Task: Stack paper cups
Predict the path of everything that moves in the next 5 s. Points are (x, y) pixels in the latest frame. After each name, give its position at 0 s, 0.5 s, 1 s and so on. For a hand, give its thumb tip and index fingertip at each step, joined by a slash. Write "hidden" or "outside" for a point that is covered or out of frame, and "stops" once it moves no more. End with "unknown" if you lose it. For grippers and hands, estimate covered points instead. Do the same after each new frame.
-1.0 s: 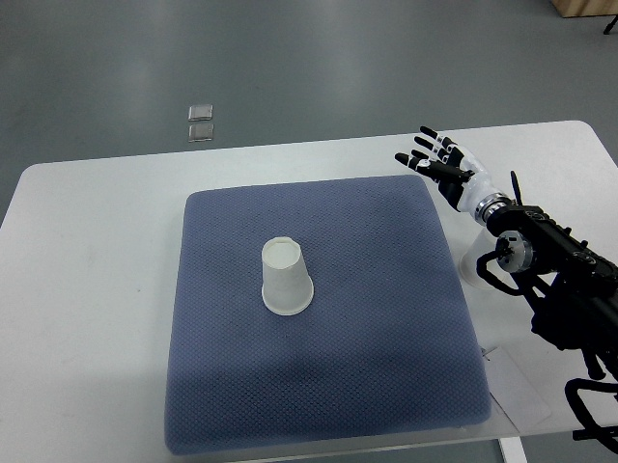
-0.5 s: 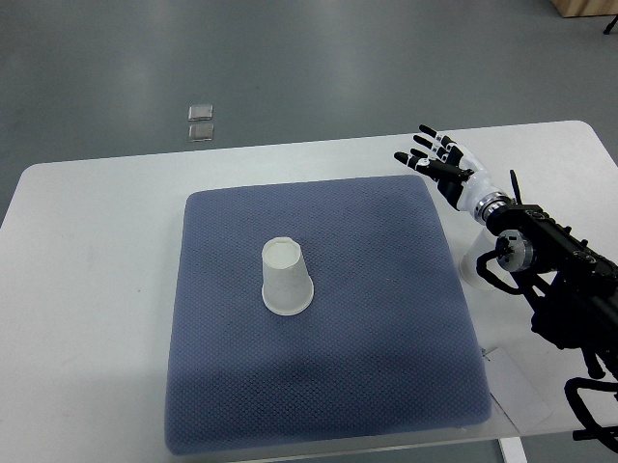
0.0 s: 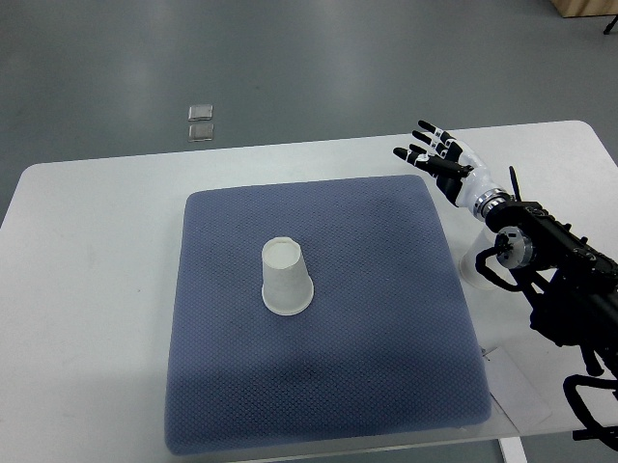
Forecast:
white paper cup: (489, 256) (489, 256) (489, 256) (489, 256) (489, 256) (489, 256) (489, 250) (421, 197) (334, 185) (294, 217) (279, 238)
five-fingered robot hand: (394, 150)/(419, 123) (396, 149)/(421, 120) (397, 144)/(422, 114) (418, 150)/(423, 90) (485, 240)/(439, 180) (508, 264)/(456, 212) (503, 251)/(472, 222) (440, 196)/(408, 172) (356, 183)/(316, 161) (312, 215)/(270, 198) (298, 235)/(243, 215)

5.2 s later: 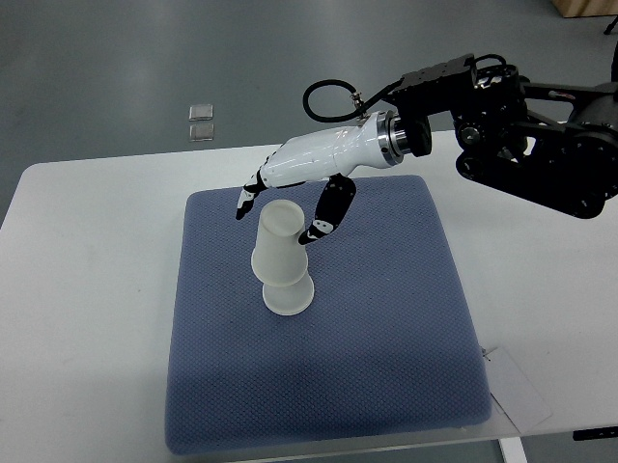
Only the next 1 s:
white paper cup: (280, 244) (285, 272) (285, 272)
five-fingered robot hand: (300, 240)/(238, 217) (328, 192)/(262, 134) (373, 132)/(361, 71)

